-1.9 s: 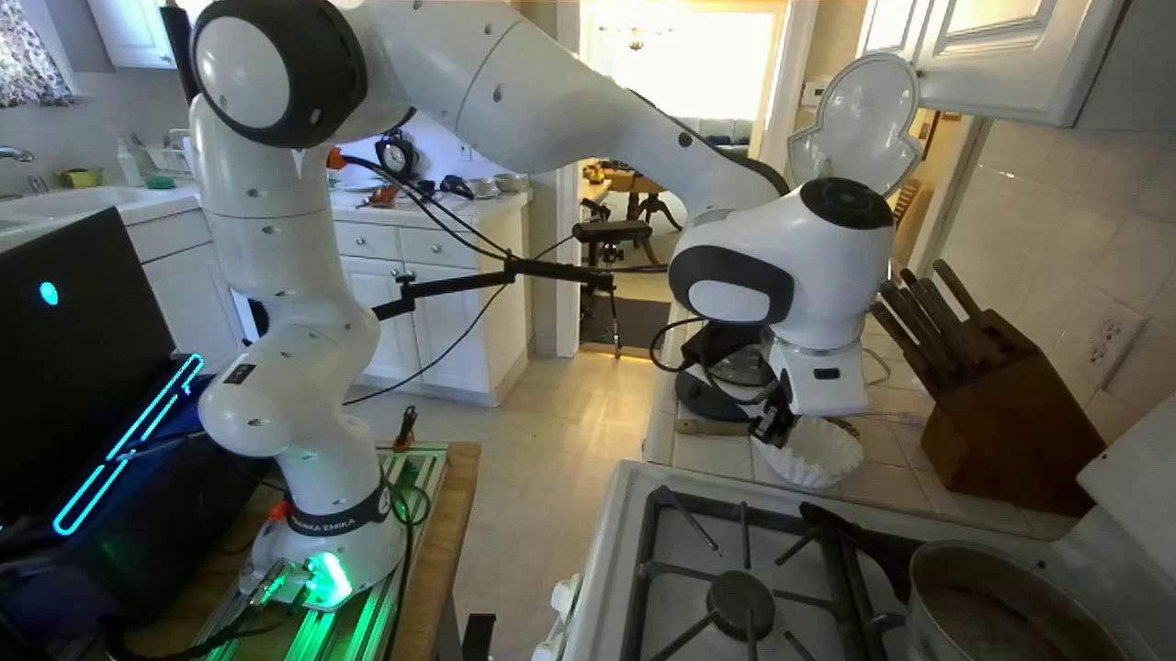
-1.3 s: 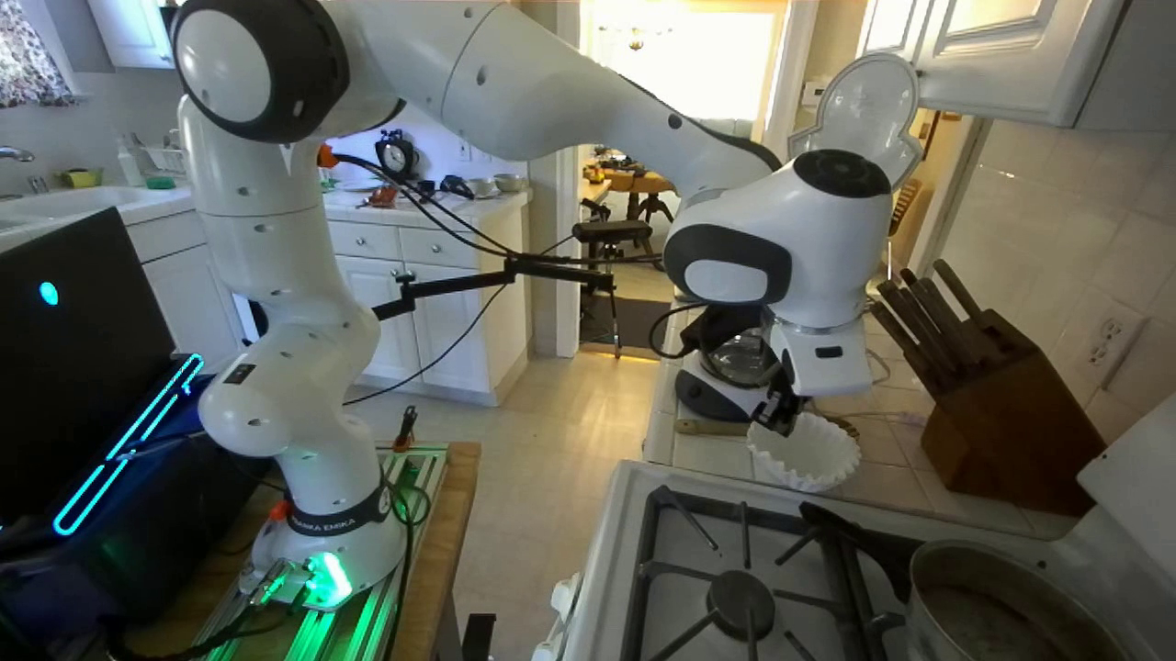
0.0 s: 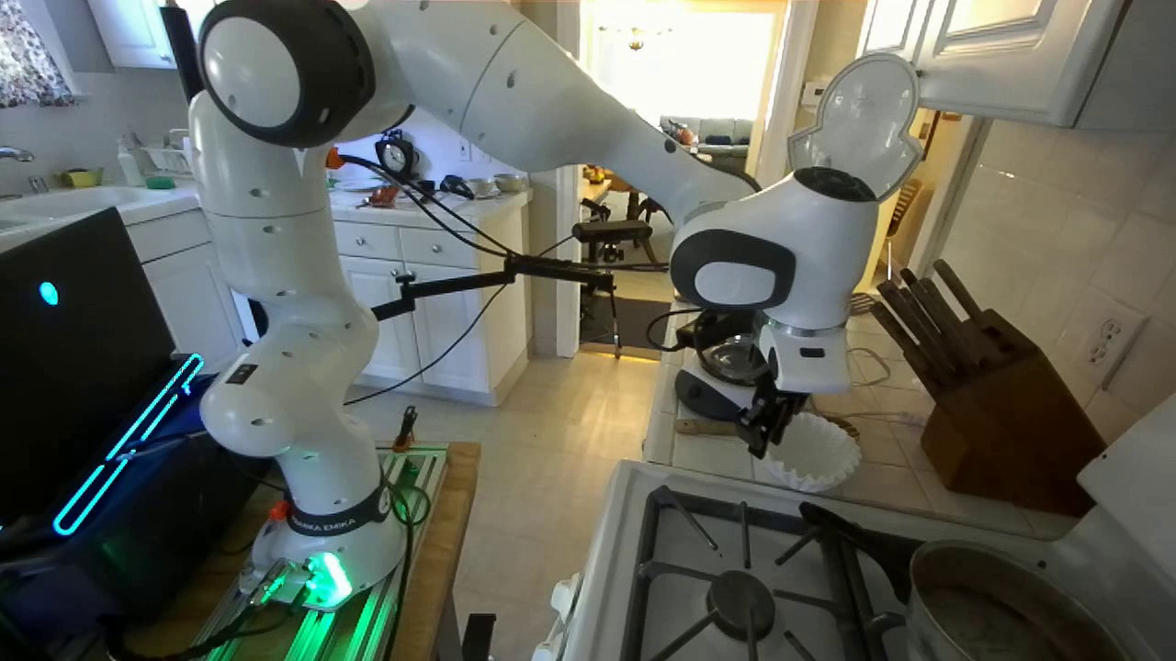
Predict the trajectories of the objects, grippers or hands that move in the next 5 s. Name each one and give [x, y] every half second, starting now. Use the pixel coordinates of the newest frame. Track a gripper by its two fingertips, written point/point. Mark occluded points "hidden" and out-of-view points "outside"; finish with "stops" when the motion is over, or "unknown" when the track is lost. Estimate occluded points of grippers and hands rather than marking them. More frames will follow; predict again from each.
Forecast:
gripper: [756, 456]/[772, 443] [758, 458]/[769, 449] [762, 458]/[772, 451] [770, 463]/[777, 457] [777, 463]/[778, 462] [782, 459]/[784, 458] [792, 448]/[793, 447] [790, 438]/[790, 437] [780, 430]/[780, 430] stops

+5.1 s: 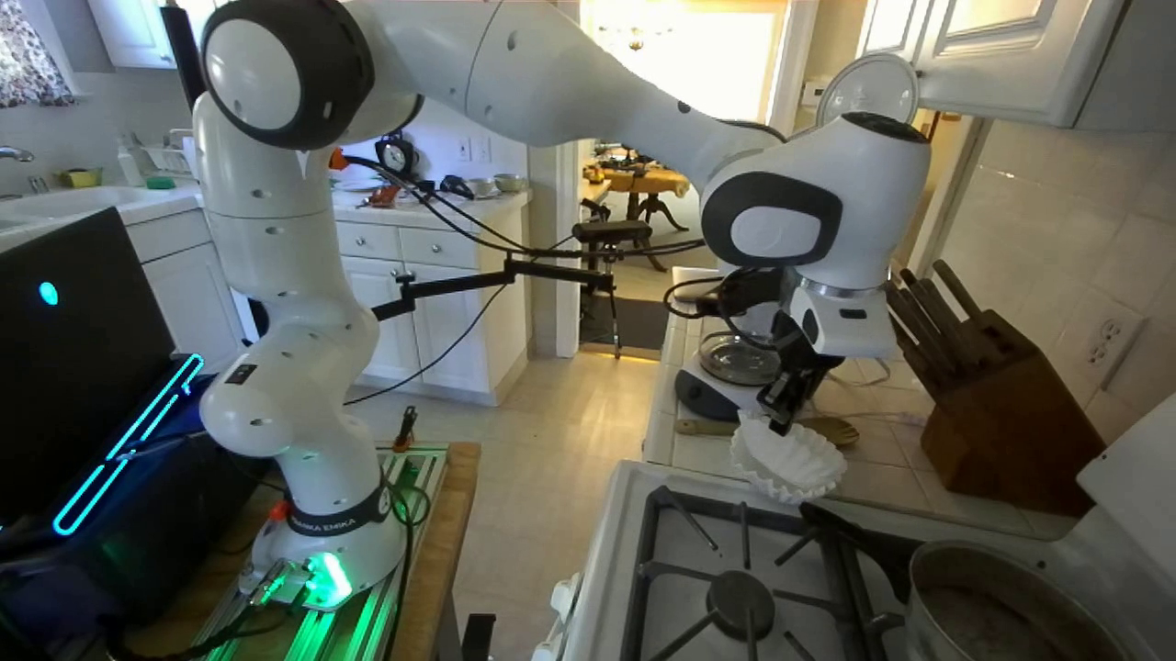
white paper coffee filter: [792, 452] [794, 431] [803, 380] [787, 356] [764, 351] [700, 279] [665, 211] [687, 169] [734, 163] [784, 173] [792, 187]
gripper: [779, 433]/[779, 433] [786, 409]/[786, 409] [804, 343]/[804, 342] [790, 322]/[791, 322] [753, 317]/[753, 316] [694, 241]/[694, 241] [673, 167]/[673, 167] [694, 127]/[694, 127] [754, 124]/[755, 123] [789, 139]/[789, 139] [797, 175]/[798, 174]

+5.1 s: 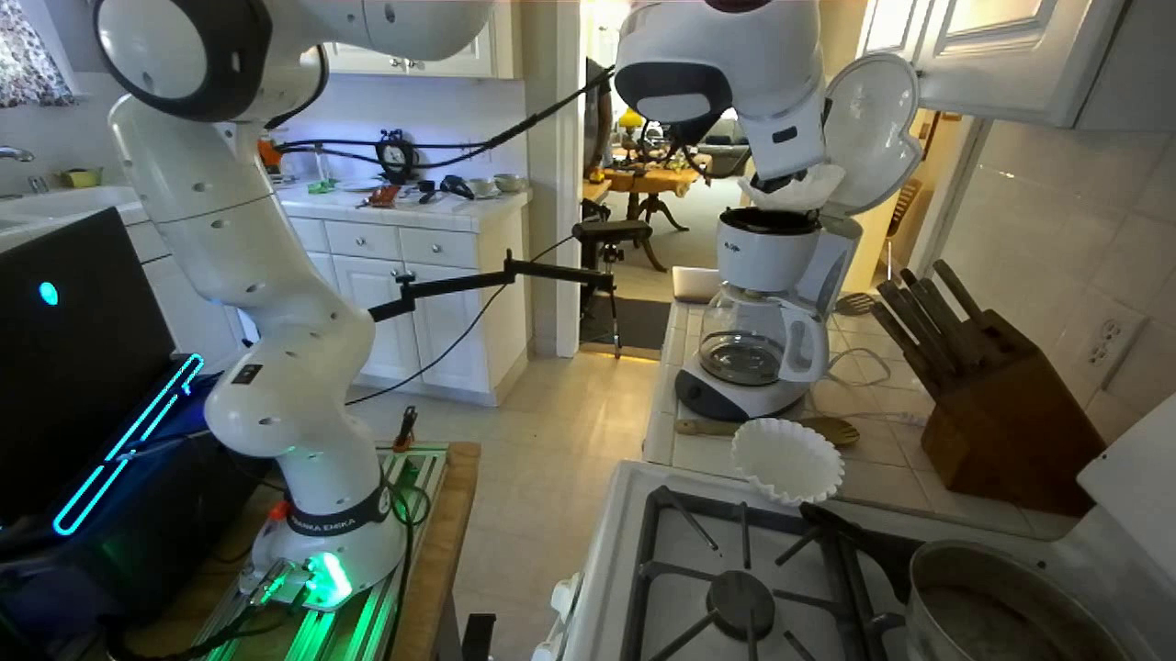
white paper coffee filter: [792, 189] [790, 194] [782, 204] [777, 212] stops
gripper: [798, 178]/[798, 178] [793, 195]/[794, 194] [767, 203]/[767, 202] [762, 210]/[763, 209] [746, 236]/[767, 211] [724, 237]/[761, 186] [698, 190]/[715, 141] [714, 146]/[707, 109] [769, 138]/[759, 127] [785, 169]/[785, 169] [758, 216]/[758, 216]

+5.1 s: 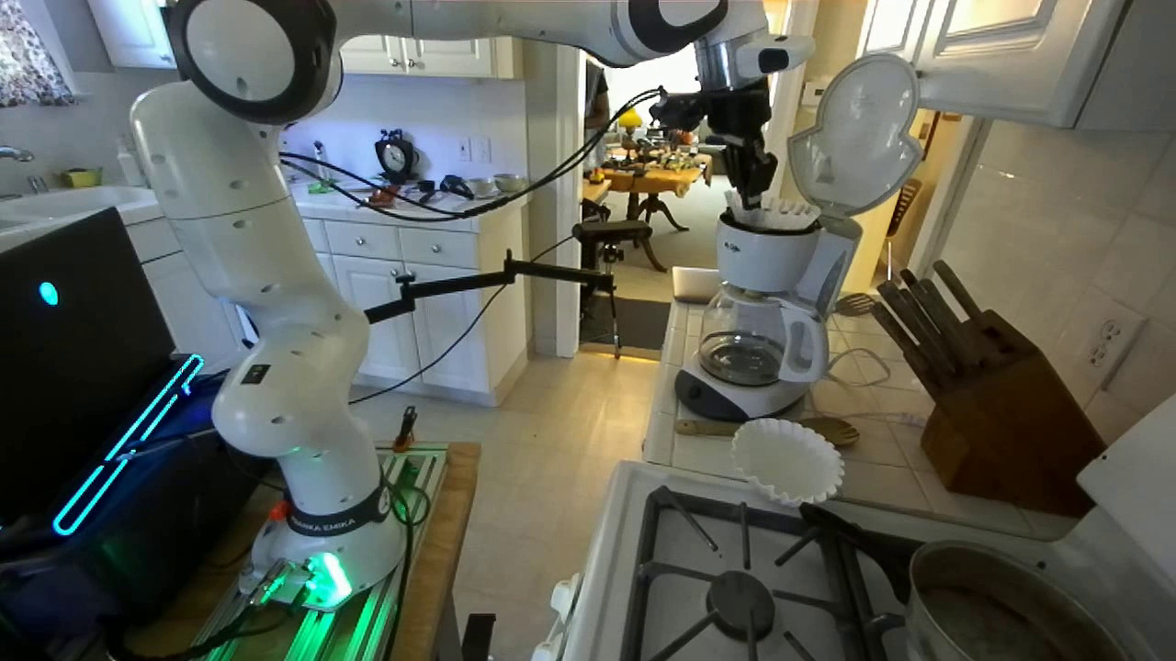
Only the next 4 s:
gripper: [756, 218]/[756, 218] [755, 219]/[755, 219] [756, 222]/[755, 222] [762, 214]/[762, 214] [766, 229]/[766, 229] [764, 245]/[764, 245] [770, 232]/[770, 232] [773, 195]/[772, 194] [726, 174]/[719, 169]

